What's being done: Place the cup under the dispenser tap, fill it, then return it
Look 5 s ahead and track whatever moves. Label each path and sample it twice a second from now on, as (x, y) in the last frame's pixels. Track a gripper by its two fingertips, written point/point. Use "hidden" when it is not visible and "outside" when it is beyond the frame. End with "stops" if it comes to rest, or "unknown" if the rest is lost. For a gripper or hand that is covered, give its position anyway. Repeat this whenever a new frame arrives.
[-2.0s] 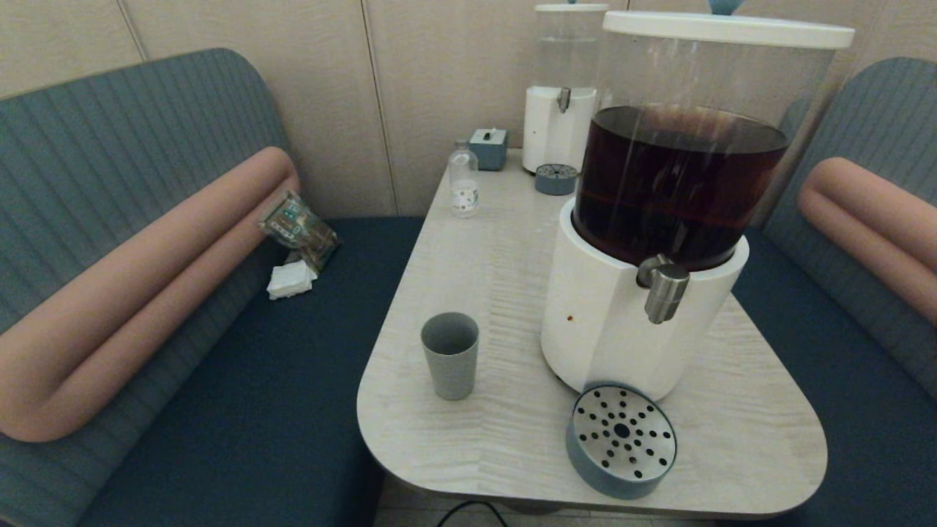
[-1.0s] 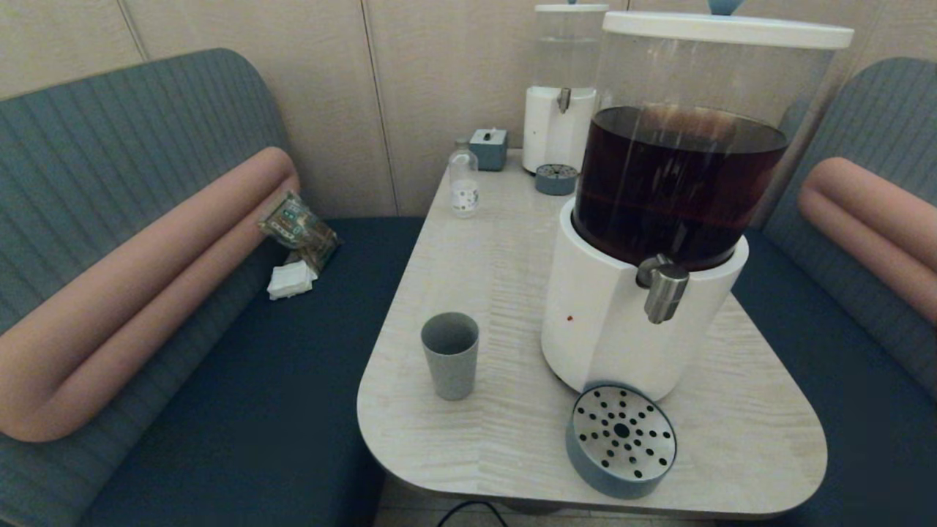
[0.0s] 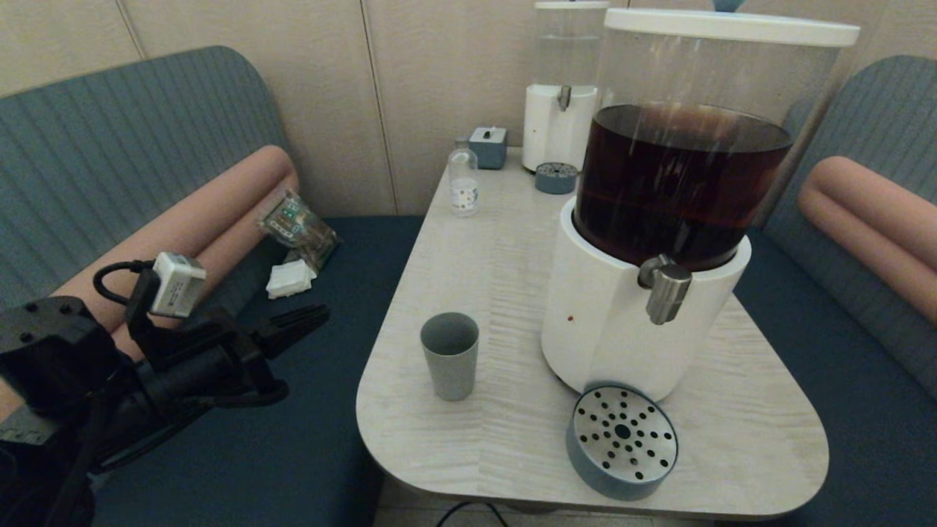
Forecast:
grey cup: (451, 356) (451, 356) (451, 356) (451, 356) (451, 355) (452, 348) (462, 351) (519, 386) (554, 386) (589, 385) (597, 380)
robot's left gripper: (321, 306)/(322, 307) (332, 331)/(356, 351) (366, 340)/(393, 370) (401, 346)/(428, 382) (430, 327)/(460, 366) (441, 322)/(473, 357) (453, 331)/(474, 353) (520, 367)/(547, 405) (570, 359)/(602, 400) (582, 362)/(613, 399) (590, 357)/(620, 392)

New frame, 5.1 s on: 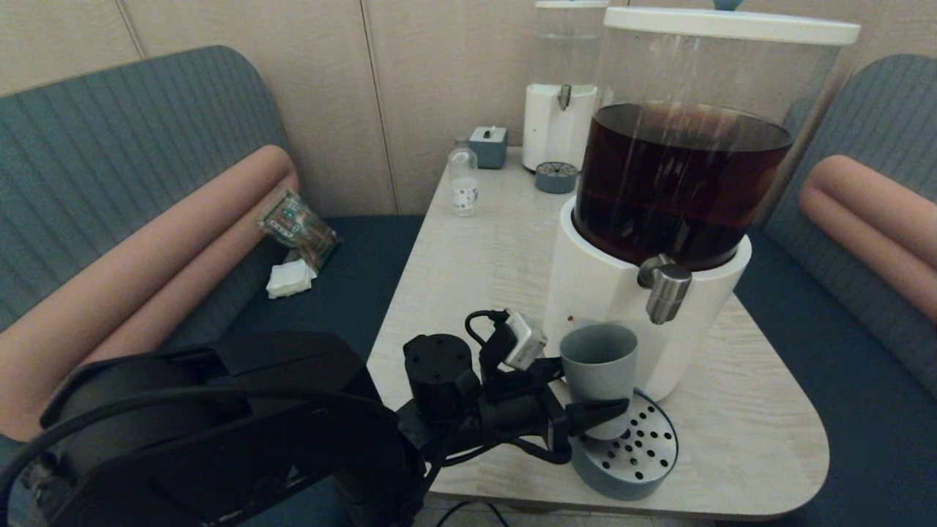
grey cup: (599, 379) (611, 379) (612, 381) (614, 382) (622, 384) (631, 388) stops
robot's left gripper: (591, 358)/(621, 393) (602, 358)/(632, 394) (603, 361)/(633, 396) (604, 365)/(634, 401) (600, 361)/(643, 411) (597, 358)/(647, 415) (592, 359)/(644, 415) (587, 360)/(640, 419) (580, 367)/(634, 428) (569, 378)/(623, 444) (513, 377)/(558, 437)

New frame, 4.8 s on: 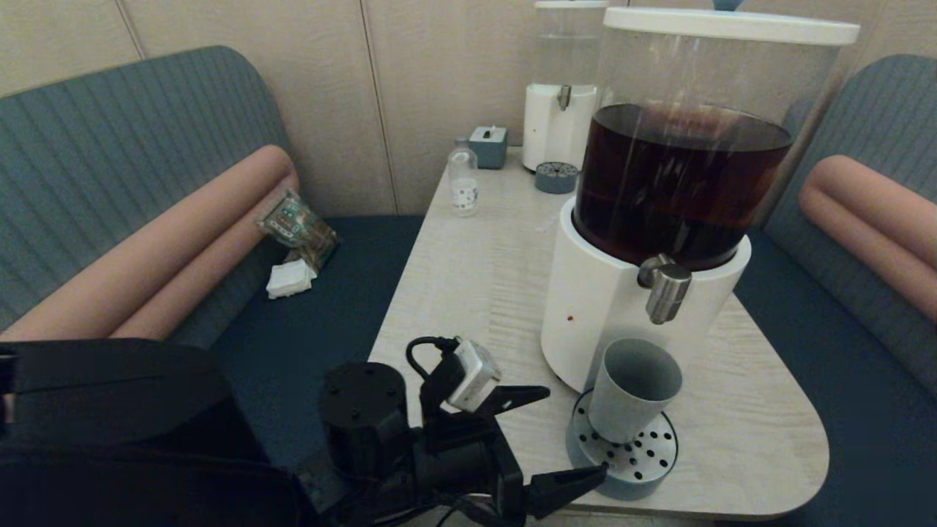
robot's left gripper: (546, 387)/(601, 461) (403, 307)/(425, 326) (143, 214)/(144, 214) outside outside outside outside outside stops
robot's right gripper: outside outside outside outside outside outside outside outside outside outside (833, 229)/(834, 230)

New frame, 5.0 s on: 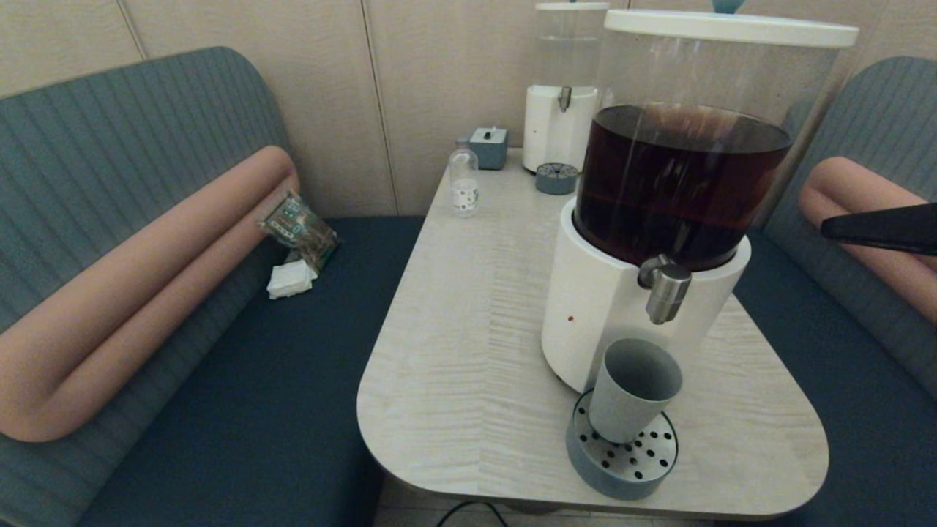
robot's right gripper: (833, 229)/(834, 230) (784, 290)/(784, 290) (762, 252)/(762, 252) (737, 269)/(738, 269) (711, 279)/(712, 278) (697, 266)/(698, 266) (691, 267)/(693, 267) (687, 264)/(688, 264) (685, 260)/(686, 260) stops

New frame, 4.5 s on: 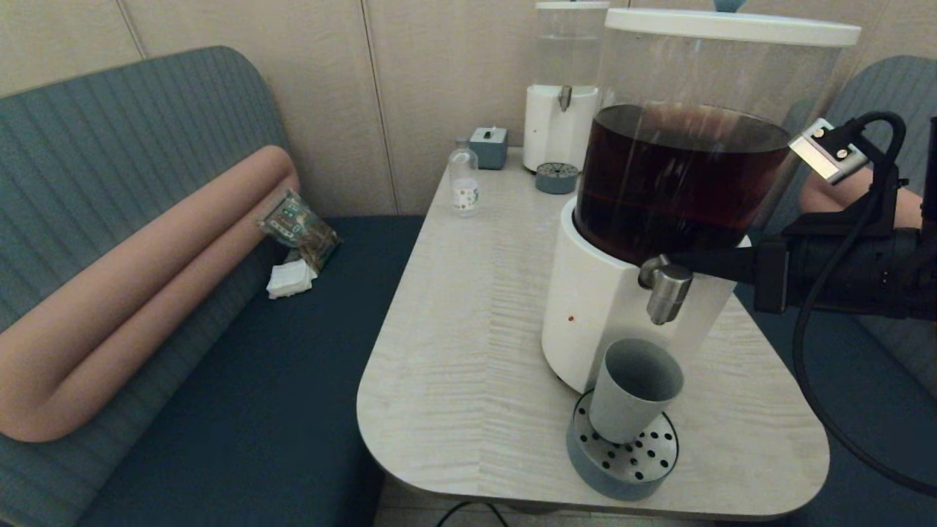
robot's right gripper: (683, 258)/(684, 258) (679, 260)/(679, 260) (674, 262)/(675, 262) (672, 267)/(672, 267) (667, 271)/(667, 270) (664, 274)/(665, 273) (663, 255)/(664, 255) (660, 261)/(661, 260) (658, 265)/(658, 264) (655, 267)/(656, 266) (658, 254)/(658, 254)

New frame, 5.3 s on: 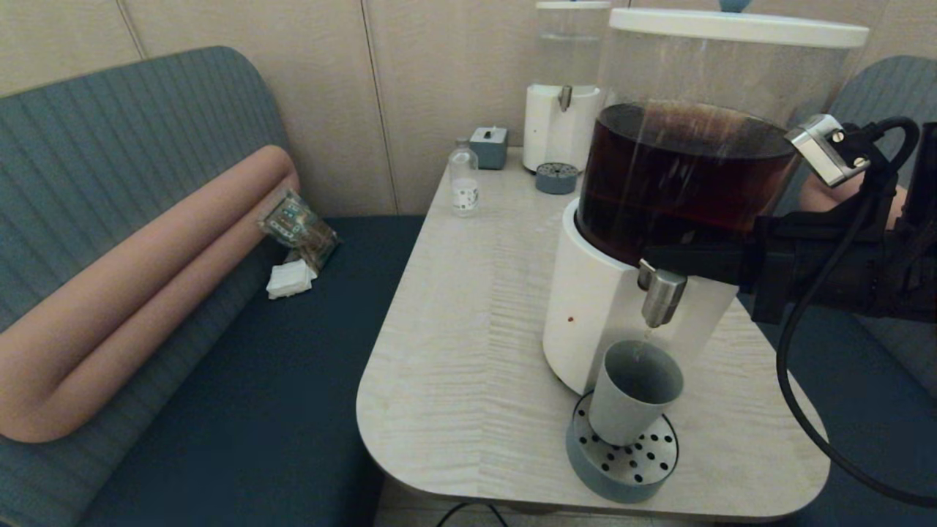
robot's right gripper: (659, 253)/(660, 252) (666, 246)/(666, 245) (684, 232)/(684, 231) (755, 226)/(755, 226) (917, 275)/(918, 274) outside outside outside outside outside outside

